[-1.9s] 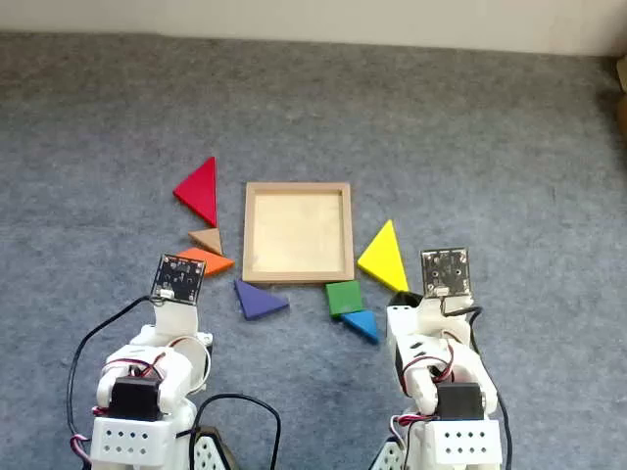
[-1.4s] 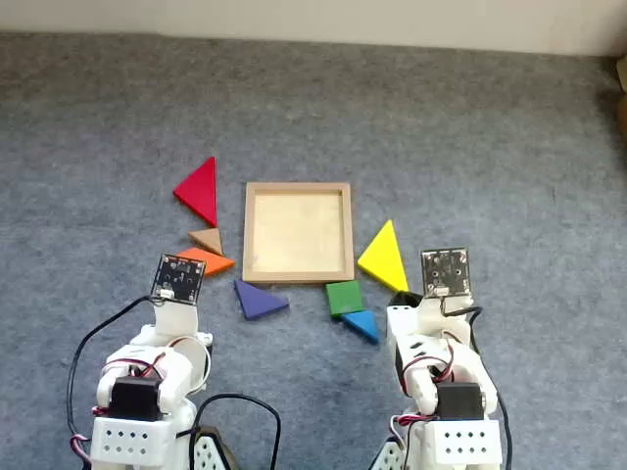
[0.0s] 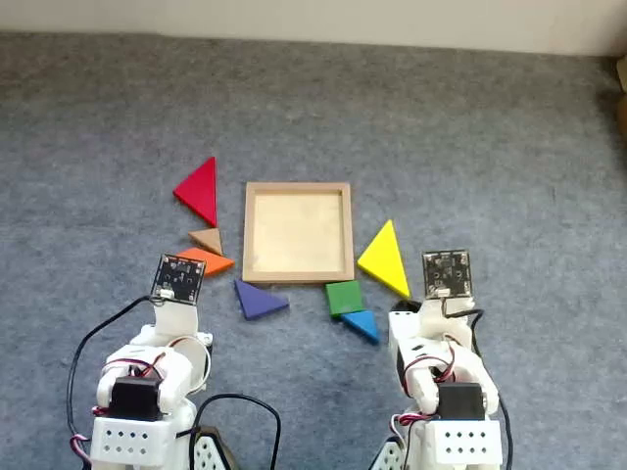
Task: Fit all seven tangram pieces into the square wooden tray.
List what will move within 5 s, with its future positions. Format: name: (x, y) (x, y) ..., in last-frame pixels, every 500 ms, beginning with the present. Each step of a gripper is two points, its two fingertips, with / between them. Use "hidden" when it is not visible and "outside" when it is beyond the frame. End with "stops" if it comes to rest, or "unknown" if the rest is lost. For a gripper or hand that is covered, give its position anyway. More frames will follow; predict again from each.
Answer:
large yellow triangle: (385, 259) (385, 259) (385, 259) (385, 259) (385, 259) (390, 262) (397, 267) (399, 269) stops
right gripper: (406, 305)/(415, 305) (425, 283)/(435, 283) (404, 259)/(421, 257) (365, 256)/(396, 247) (352, 260)/(392, 249) (358, 267)/(399, 257) (362, 274)/(403, 261) (360, 280)/(401, 261) (359, 290)/(401, 269) (359, 287)/(401, 266) (365, 285)/(401, 267)

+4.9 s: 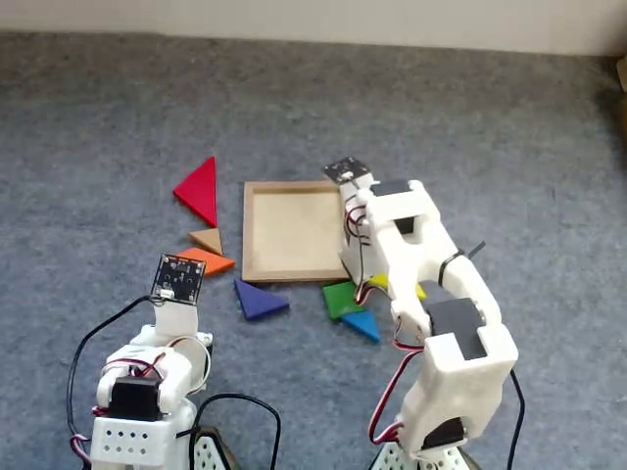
large yellow triangle: (398, 271) (403, 275) (400, 262) (338, 231) (319, 225) (326, 219) (327, 224) (322, 225) (320, 228) (323, 230) (326, 229)
right gripper: (362, 286)/(401, 266) (373, 281)/(403, 268) (369, 267)/(400, 256) (308, 237)/(337, 226) (288, 228)/(318, 222) (294, 222)/(326, 218) (294, 205)/(328, 202) (300, 223)/(326, 221) (298, 232)/(321, 228) (312, 227)/(332, 223) (326, 221)/(344, 217)

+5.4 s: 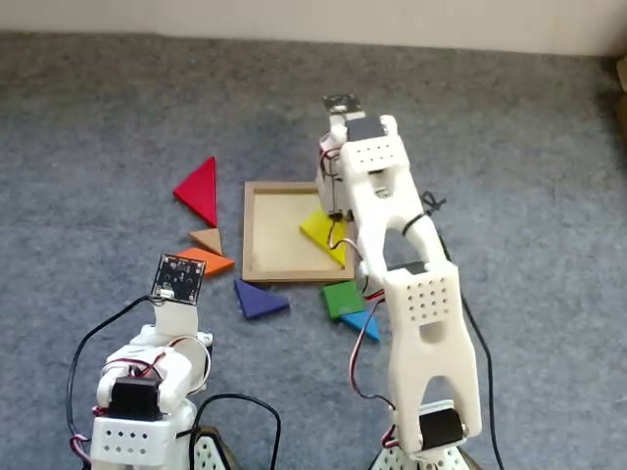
left gripper: (184, 331)/(193, 333) (184, 331)/(193, 333) (184, 331)/(193, 333) (184, 331)/(193, 333) (184, 331)/(193, 333) (180, 302)/(198, 306) (172, 254)/(205, 260) (164, 206)/(213, 215) (169, 193)/(221, 202) (177, 189)/(229, 198) (173, 188)/(224, 195)
right gripper: (336, 216)/(354, 213) (358, 214)/(377, 211) (382, 226)/(401, 223) (411, 299)/(425, 297) (423, 334)/(434, 334) (423, 332)/(433, 332) (422, 323)/(432, 323) (421, 314)/(431, 314) stops

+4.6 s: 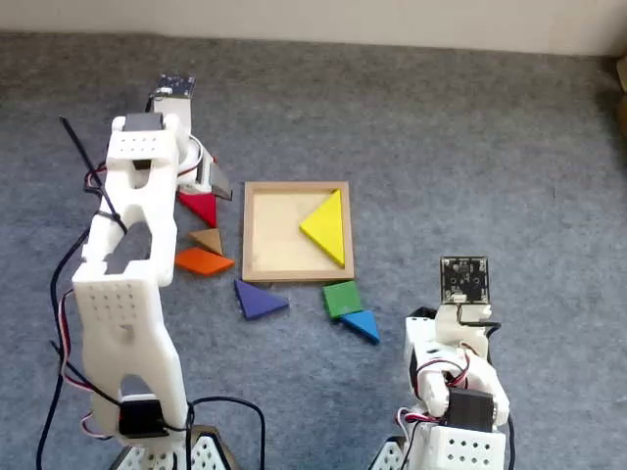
large red triangle: (201, 192) (201, 192) (201, 192) (201, 192) (201, 192) (199, 190) (197, 188) (197, 188) (191, 179) hidden hidden
left gripper: (178, 188)/(230, 197) (171, 188)/(223, 194) (170, 188)/(221, 193) (172, 188)/(223, 193) (174, 188)/(225, 194) (173, 184)/(212, 189) (172, 180)/(204, 186) (169, 181)/(218, 190) (170, 179)/(218, 189) (164, 173)/(198, 184) (174, 166)/(197, 179)

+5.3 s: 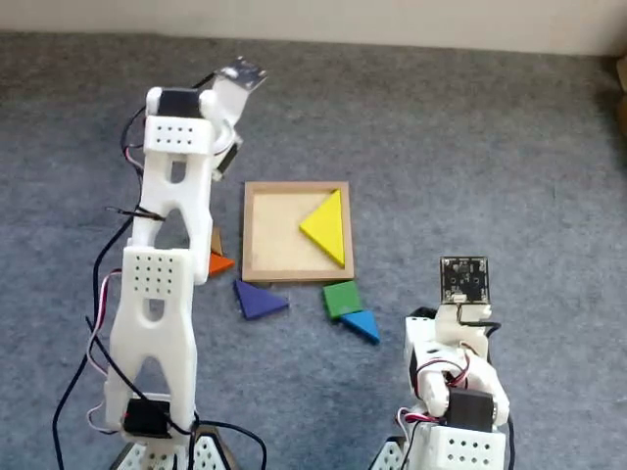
large red triangle: hidden (252, 170) hidden hidden hidden (297, 255) (297, 255) (297, 255) hidden (297, 255) hidden
left gripper: (196, 163)/(218, 177) (240, 179)/(261, 198) (265, 211)/(280, 233) (272, 228)/(282, 250) (277, 241)/(284, 265) (269, 239)/(284, 265) (248, 230)/(278, 254) (241, 264)/(284, 289) (309, 283)/(362, 292) (322, 281)/(374, 289) (323, 290)/(369, 298)

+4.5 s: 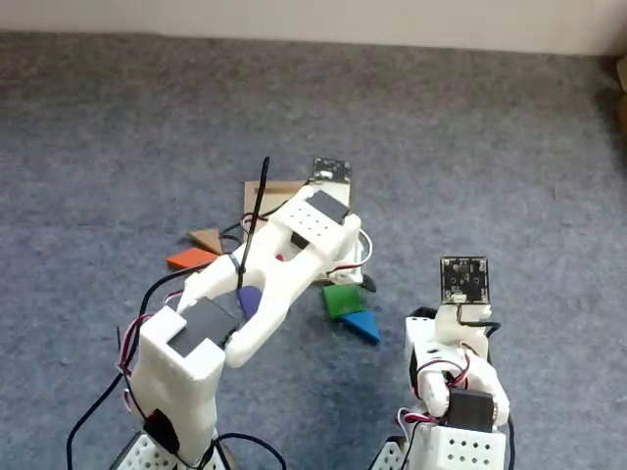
green square: (342, 299) (341, 299) (340, 299) (339, 300) hidden hidden (279, 209) (279, 213) (278, 218) stops
small blue triangle: (363, 324) (365, 329) (366, 335) stops
left gripper: (322, 281)/(374, 289) (323, 290)/(369, 298) (323, 300)/(364, 308) (321, 304)/(355, 311) (287, 250)/(319, 257) (272, 219)/(300, 232) (268, 210)/(295, 226) (266, 205)/(293, 222) (263, 201)/(290, 217) (311, 254)/(336, 270) (333, 250)/(357, 262)
right gripper: (421, 312)/(431, 312) (421, 312)/(431, 312) (421, 312)/(431, 312) (423, 312)/(433, 312) (423, 312)/(433, 312) (423, 312)/(433, 312) (423, 312)/(433, 312) (423, 312)/(433, 312) (423, 312)/(433, 312) (435, 312)/(445, 313) (443, 313)/(453, 315)

